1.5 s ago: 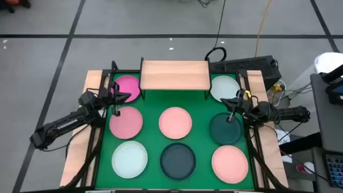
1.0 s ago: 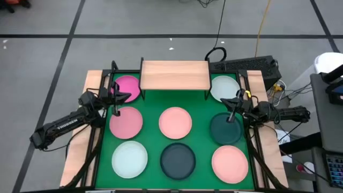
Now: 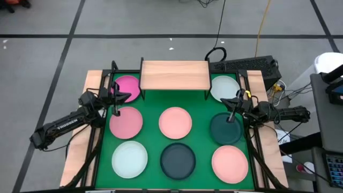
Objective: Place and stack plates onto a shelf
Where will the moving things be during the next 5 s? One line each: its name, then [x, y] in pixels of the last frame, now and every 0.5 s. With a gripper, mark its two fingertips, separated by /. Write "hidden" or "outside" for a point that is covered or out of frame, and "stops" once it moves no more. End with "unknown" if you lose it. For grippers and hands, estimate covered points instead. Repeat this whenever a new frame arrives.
light pink plate: [175, 123] [175, 123] [175, 123] [175, 123] [175, 123] [175, 123] [175, 123] [175, 123] [179, 120] [182, 117] [184, 95]
robot's right gripper: [220, 100]/[220, 100] [220, 100]/[220, 100] [220, 100]/[220, 100] [222, 98]/[222, 98] [224, 97]/[224, 97] [209, 108]/[209, 107] [197, 124]/[196, 118] [193, 135]/[191, 130] [189, 134]/[187, 129] [187, 131]/[187, 131] [182, 122]/[182, 122]

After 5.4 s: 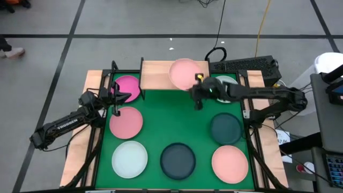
robot's left gripper: [131, 95]/[131, 95] [131, 95]/[131, 95] [131, 95]/[131, 95] [131, 95]/[131, 95] [131, 95]/[131, 95] [131, 95]/[131, 95] [130, 94]/[130, 94] [134, 92]/[134, 93] [142, 113]/[143, 114] [136, 130]/[136, 131] [137, 132]/[138, 134]
robot's right gripper: [184, 90]/[184, 90] [187, 85]/[187, 85] [188, 86]/[188, 85] [189, 86]/[189, 84] [191, 93]/[191, 88] [199, 111]/[199, 107] [205, 113]/[204, 109] [206, 105]/[206, 101] stops

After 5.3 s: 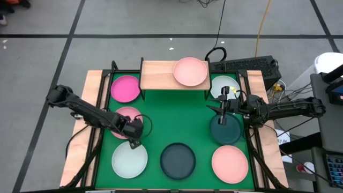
rose pink plate: [126, 123] [126, 123] [127, 122] [128, 122] [130, 120] [138, 109] [156, 87] [176, 64] [186, 65] [192, 64] [193, 70]
robot's left gripper: [137, 134]/[138, 137] [135, 134]/[136, 136] [135, 135]/[136, 137] [137, 134]/[138, 136] [137, 134]/[137, 134] [139, 129]/[139, 129] [162, 97]/[162, 97] [176, 83]/[176, 83] [183, 81]/[183, 81] [185, 82]/[185, 82] [186, 80]/[185, 83]

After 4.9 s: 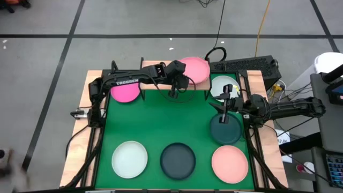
dark teal plate: [226, 129] [226, 129] [226, 129] [226, 129] [226, 129] [226, 129] [226, 127] [225, 125] [224, 123] [220, 121] [203, 117]
robot's left gripper: [186, 81]/[185, 82] [181, 73]/[181, 77] [162, 77]/[163, 80] [153, 84]/[154, 87] [153, 86]/[154, 89] [155, 92]/[156, 96] [155, 94]/[156, 97] [154, 90]/[155, 94] [154, 94]/[155, 97] stops
robot's right gripper: [209, 102]/[210, 98] [209, 103]/[210, 98] [207, 101]/[208, 97] [203, 102]/[204, 98] [206, 110]/[207, 107] [205, 128]/[205, 124] [210, 140]/[211, 136] [213, 137]/[214, 133] [214, 138]/[215, 135] [214, 135]/[214, 135] [201, 132]/[201, 132]

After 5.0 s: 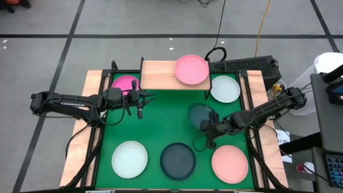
dark teal plate: [203, 117] [195, 79] [193, 72] stops
robot's left gripper: [155, 95]/[155, 98] [155, 95]/[155, 98] [155, 95]/[155, 99] [155, 95]/[155, 98] [155, 95]/[155, 98] [152, 106]/[153, 109] [129, 102]/[131, 105] [130, 101]/[132, 104] [129, 100]/[130, 102] [129, 105]/[129, 105] [129, 100]/[131, 102]
robot's right gripper: [201, 132]/[201, 132] [190, 97]/[190, 97] [189, 82]/[189, 82] [186, 84]/[188, 80] [186, 99]/[187, 94] [185, 126]/[185, 120] [186, 120]/[187, 114] stops

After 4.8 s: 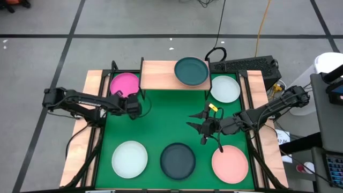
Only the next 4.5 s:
magenta plate: [125, 86] [125, 84] [124, 84] [124, 84] [124, 84] [124, 84] [121, 86] [115, 87] [128, 75] [165, 63]
robot's left gripper: [131, 102]/[131, 103] [131, 98]/[134, 102] [126, 99]/[128, 100] [131, 104]/[131, 104] [127, 98]/[129, 101] [123, 94]/[127, 98] [127, 97]/[127, 97] [125, 102]/[125, 102] [135, 92]/[135, 93] [165, 81]/[165, 81]
robot's right gripper: [186, 122]/[187, 116] [187, 122]/[187, 116] [187, 122]/[187, 116] [187, 122]/[187, 116] [187, 122]/[187, 116] [187, 122]/[187, 117] [187, 122]/[187, 117] [187, 122]/[187, 116] [189, 128]/[189, 121] [205, 123]/[206, 115]

